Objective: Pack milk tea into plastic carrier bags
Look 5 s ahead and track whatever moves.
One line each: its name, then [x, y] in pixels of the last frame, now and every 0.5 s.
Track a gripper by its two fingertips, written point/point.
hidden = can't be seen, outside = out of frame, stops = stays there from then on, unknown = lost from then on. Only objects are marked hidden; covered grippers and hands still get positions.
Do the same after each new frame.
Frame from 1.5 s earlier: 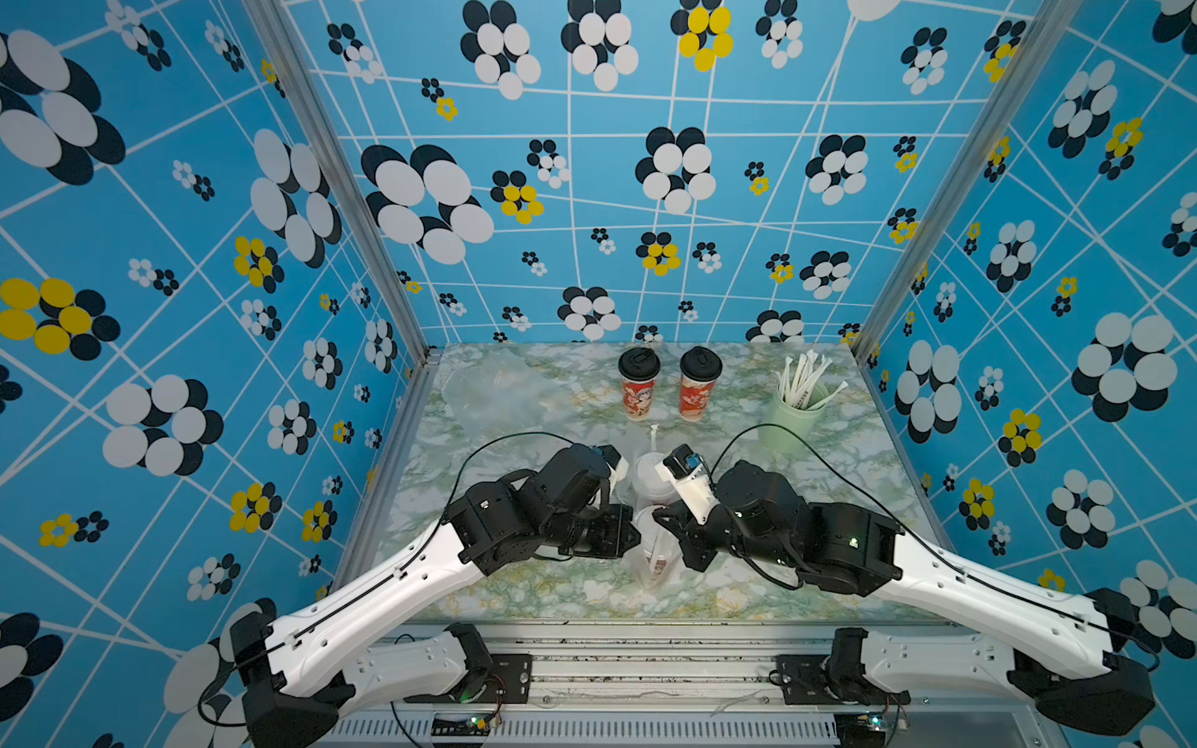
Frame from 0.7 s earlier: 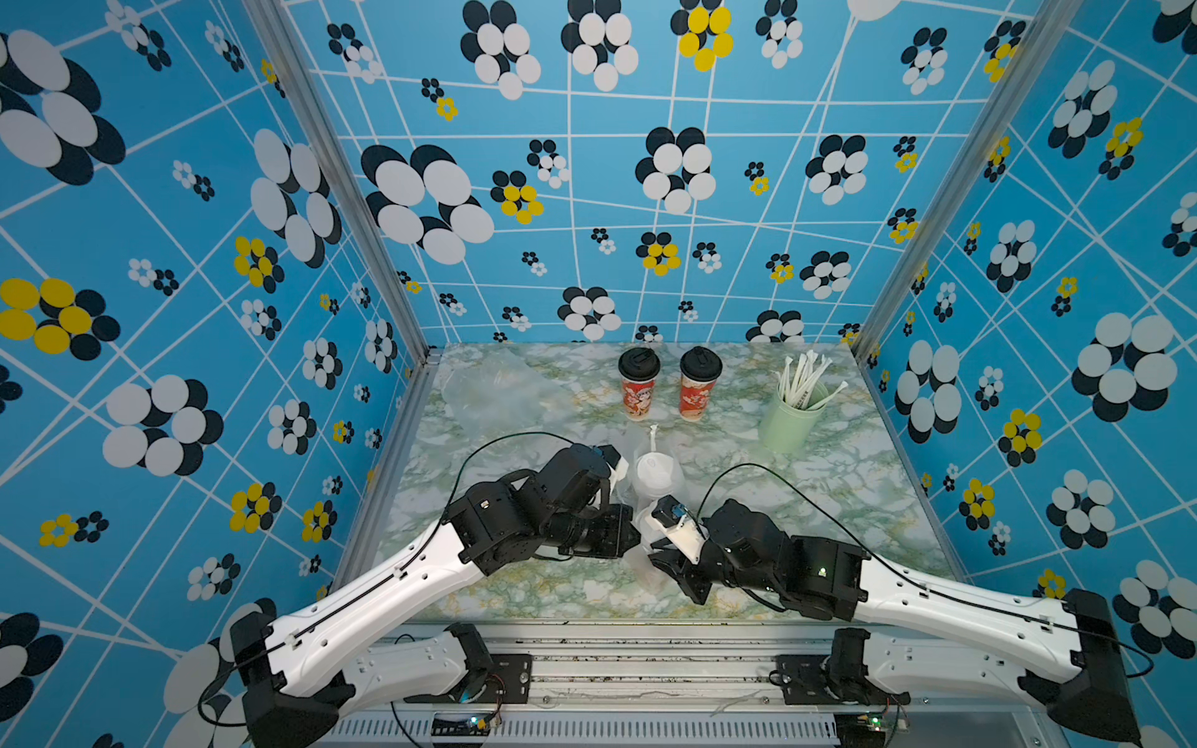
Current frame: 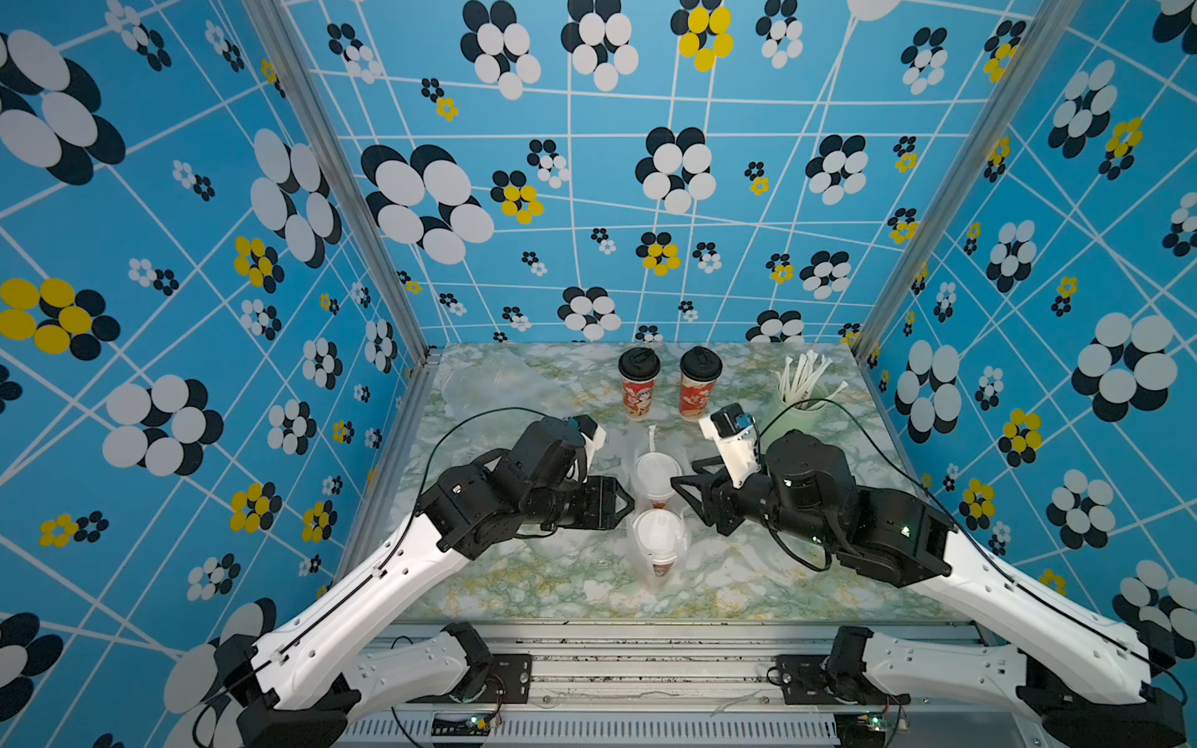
clear plastic carrier bag: [656, 512] [656, 512] [656, 511] [665, 503] [679, 492] [698, 477] [710, 467] stops
milk tea cup with white lid: [658, 544] [658, 544] [658, 544] [667, 534] [679, 519] [698, 503] [711, 494] stops
milk tea cup with white lid: [655, 486] [655, 486] [656, 486] [666, 479] [681, 469] [700, 456] stops
white wrapped straw: [653, 449] [653, 449] [653, 449] [663, 443] [677, 433] [694, 421] stops
robot's left gripper: [612, 504]/[636, 504] [608, 480]/[636, 478] [621, 463]/[644, 463] [641, 465]/[641, 465] [662, 443]/[662, 443] [683, 423]/[683, 423] [688, 412]/[695, 411] [634, 395]/[649, 393] [548, 417]/[570, 423] [521, 425]/[542, 436] [536, 425]/[555, 434]
robot's right gripper: [672, 483]/[691, 468] [677, 479]/[712, 476] [678, 485]/[699, 484] [693, 480]/[694, 480] [714, 459]/[714, 459] [741, 435]/[742, 435] [745, 420]/[746, 420] [749, 406]/[767, 409] [758, 406]/[780, 409] [775, 413]/[797, 416] [774, 416]/[797, 419]

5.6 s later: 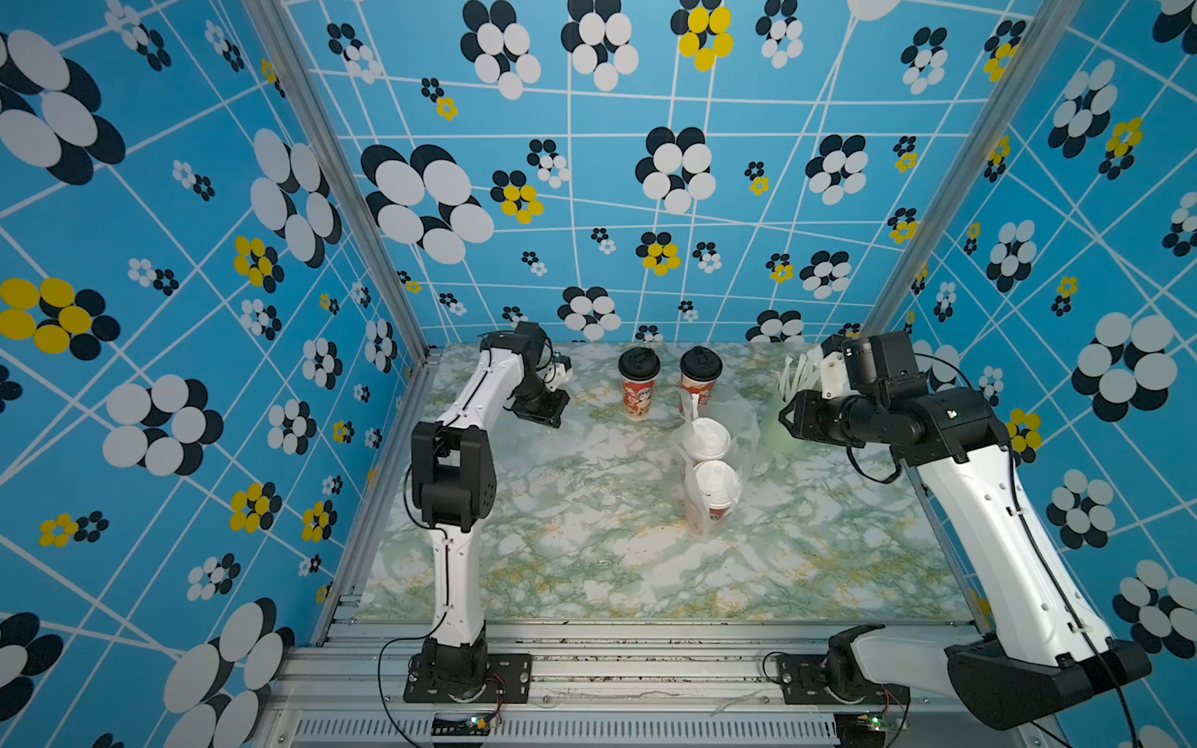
clear plastic carrier bag: [518, 419] [550, 443] [548, 466] [562, 470] [572, 471] [594, 485] [612, 495] [621, 497] stops
robot's left gripper: [558, 425]/[558, 425] [564, 415]/[564, 415] [567, 426]/[567, 426] [576, 431]/[576, 431] [577, 436]/[577, 436] [563, 456]/[563, 456] [536, 451]/[560, 443] [569, 483]/[609, 483] [602, 463]/[610, 464] [595, 471]/[595, 471] [590, 485]/[590, 485]
robot's right gripper: [780, 417]/[801, 421] [712, 428]/[731, 429] [618, 454]/[647, 453] [597, 459]/[618, 458] [616, 453]/[618, 452] [648, 471]/[648, 470] [636, 479]/[637, 479] [625, 484]/[626, 484] [636, 487]/[636, 487] [667, 472]/[667, 472] [660, 484]/[662, 483]

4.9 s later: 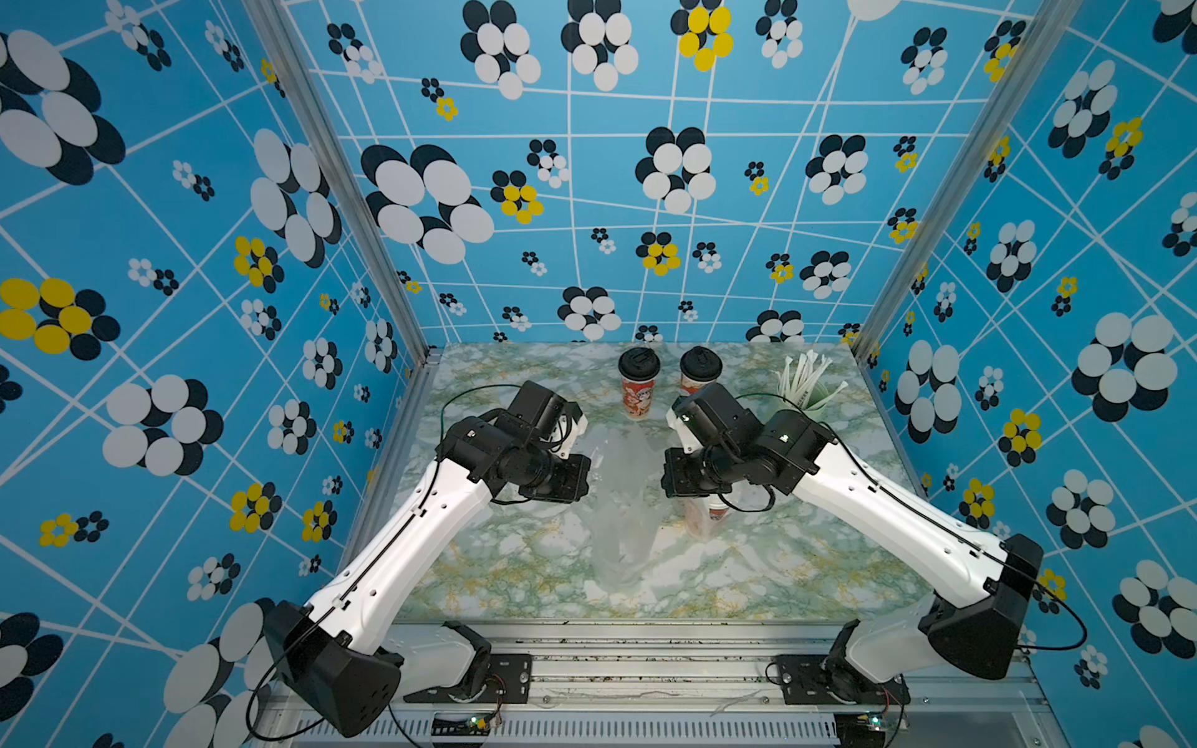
robot's right gripper: [663, 484]/[663, 484] [667, 434]/[688, 434] [703, 356]/[736, 358] [695, 346]/[727, 341] [689, 359]/[719, 350] stops

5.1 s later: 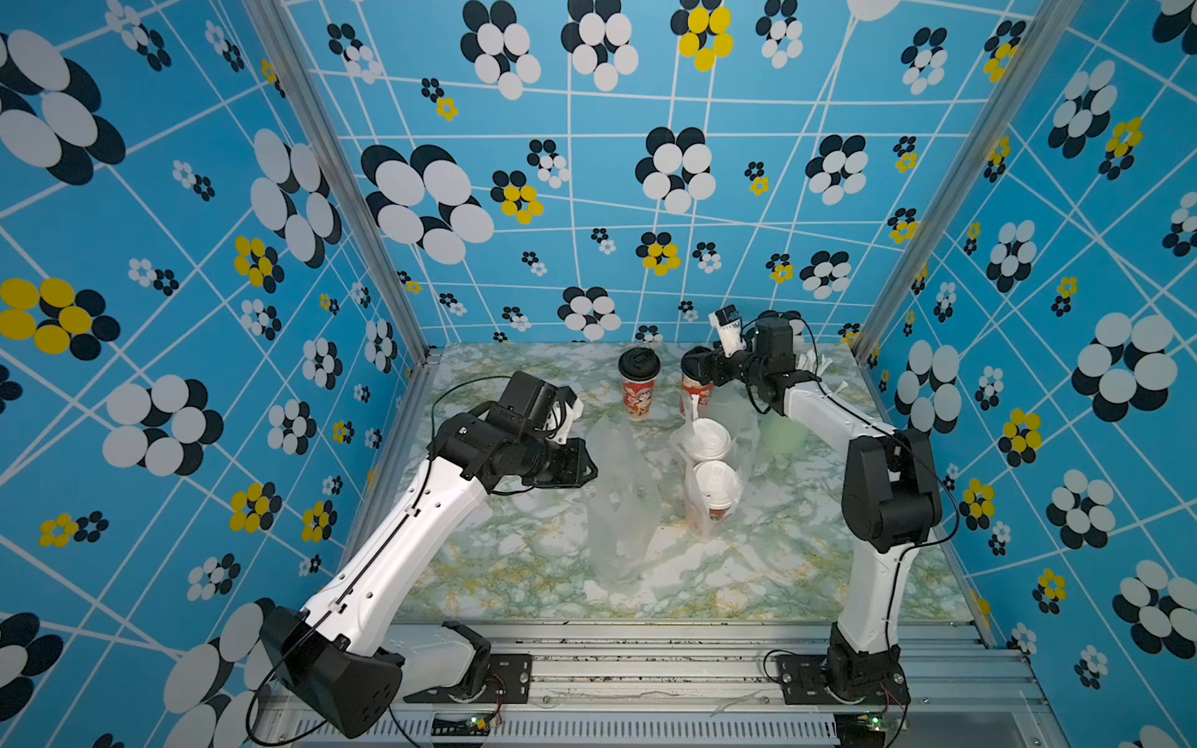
red milk tea cup with black lid: [696, 381] [696, 381] [696, 381] [696, 381] [697, 381] [698, 381] [700, 380] [703, 377] [712, 362] [721, 348] [688, 350]
robot's left gripper: [589, 472]/[599, 471] [589, 472]/[599, 471] [588, 471]/[596, 470] [588, 481]/[592, 481] [587, 465]/[590, 464] [590, 460]/[592, 460] [590, 460]/[592, 459] [592, 454]/[594, 454] [598, 440]/[601, 439] stops
robot's right gripper: [686, 359]/[713, 345] [684, 361]/[715, 347] [687, 354]/[717, 341] [687, 362]/[718, 347] [684, 359]/[714, 345] [685, 362]/[714, 348] [687, 362]/[712, 349] [692, 360]/[717, 348] [709, 331]/[739, 323] [710, 313]/[746, 307] [681, 303]/[721, 292]

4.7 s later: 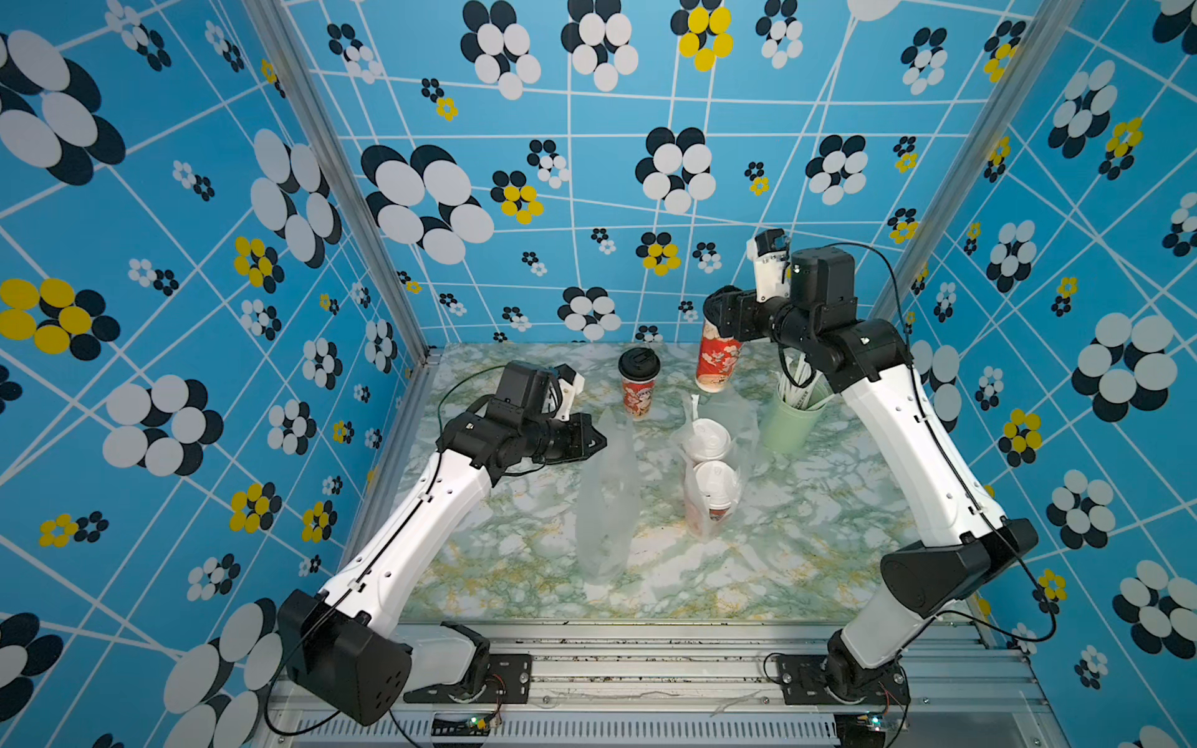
red milk tea cup with black lid: [718, 340] [668, 357] [672, 369] [659, 379] [635, 386] [615, 397] [599, 414] [588, 427] [584, 441] [585, 457] [587, 469]
robot's left gripper: [605, 441]/[607, 441] [597, 441]/[608, 439] [581, 446]/[617, 444] [579, 463]/[611, 465] [586, 473]/[591, 473] [575, 475]/[575, 475] [577, 470]/[577, 470] [575, 473]/[575, 473] [571, 472]/[571, 472] stops
robot's right gripper: [709, 303]/[747, 297] [656, 318]/[697, 304] [645, 339]/[688, 323] [660, 345]/[704, 328] [616, 356]/[659, 337] [594, 351]/[636, 335] [575, 375]/[617, 361] [569, 388]/[610, 376] [566, 412]/[606, 401] [561, 431]/[601, 421] [564, 446]/[603, 436]

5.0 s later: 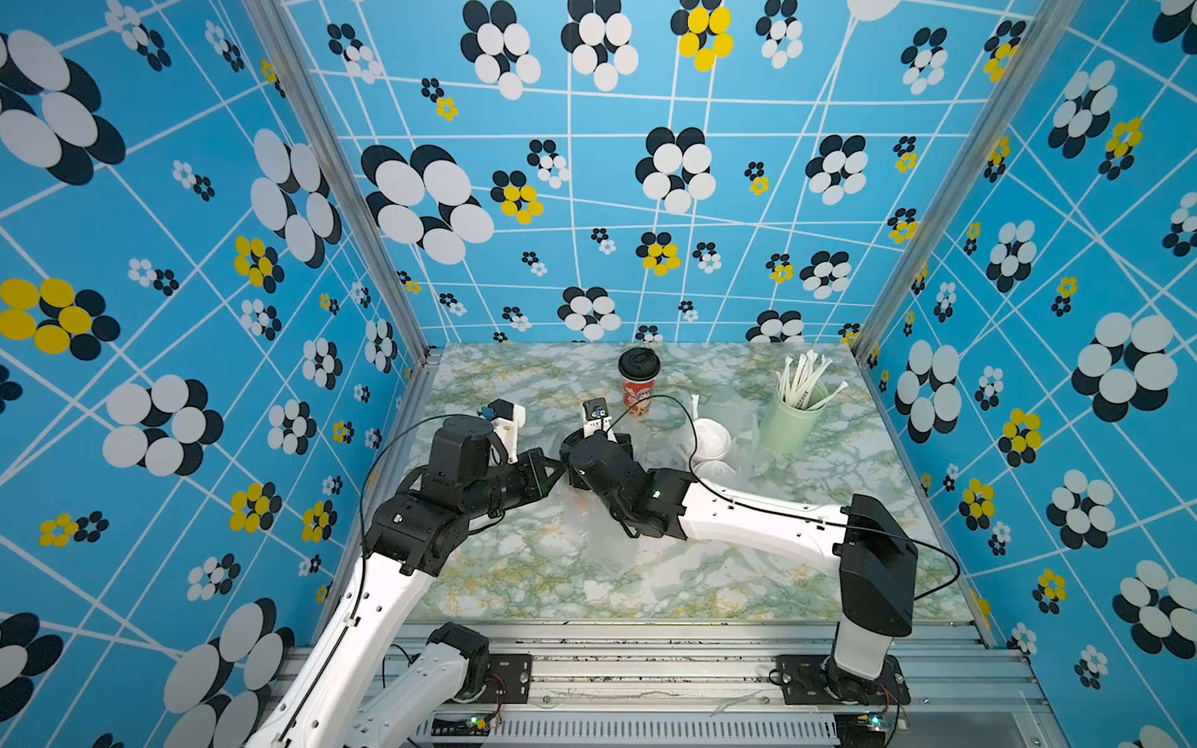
robot's left gripper: [565, 466]/[565, 466] [566, 471]/[566, 471] [562, 480]/[563, 479] [564, 484]/[589, 477] [574, 483]/[603, 477] [569, 487]/[609, 472] [574, 497]/[587, 491] [582, 497]/[583, 497] stops
robot's right gripper: [564, 446]/[603, 436] [572, 452]/[610, 442] [567, 444]/[615, 430] [606, 399]/[651, 388] [636, 368]/[674, 359] [641, 356]/[675, 344] [633, 354]/[656, 343] [634, 357]/[655, 342] [633, 363]/[652, 341] stops

